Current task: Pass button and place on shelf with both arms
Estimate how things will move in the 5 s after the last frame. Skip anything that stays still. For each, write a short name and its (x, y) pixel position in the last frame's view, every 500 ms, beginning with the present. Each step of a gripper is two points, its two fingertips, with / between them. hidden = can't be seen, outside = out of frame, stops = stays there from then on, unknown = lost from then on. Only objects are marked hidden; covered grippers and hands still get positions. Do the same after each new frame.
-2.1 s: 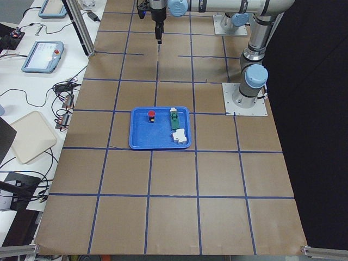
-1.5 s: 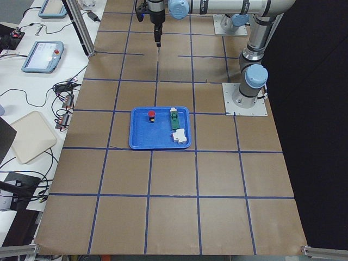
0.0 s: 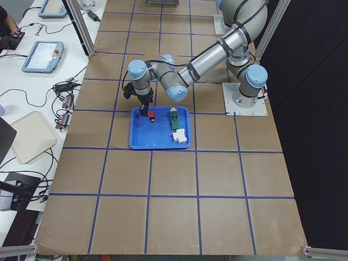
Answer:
red push button: (152, 116) (152, 116) (151, 110) (147, 92) (146, 82) hidden hidden hidden hidden hidden hidden
robot gripper: (144, 116)/(145, 111) (148, 118)/(149, 114) (150, 114)/(151, 110) (147, 95)/(147, 92) (148, 75)/(148, 72) (152, 51)/(152, 49) (157, 28)/(157, 26) (161, 15)/(161, 13) (162, 11)/(162, 8) (163, 8)/(163, 6) (163, 6)/(163, 4)

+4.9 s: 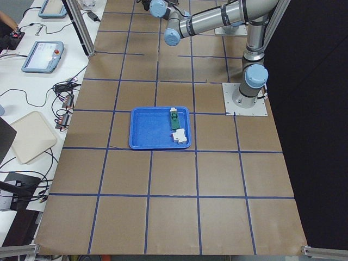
robot gripper: (163, 7)/(163, 4) (164, 5)/(164, 2) (164, 3)/(164, 1) (164, 3)/(164, 1) (164, 3)/(164, 1) (164, 3)/(164, 1) (161, 10)/(161, 7) (157, 21)/(158, 18) (155, 36)/(157, 33) (157, 43)/(159, 40) (161, 48)/(161, 46)

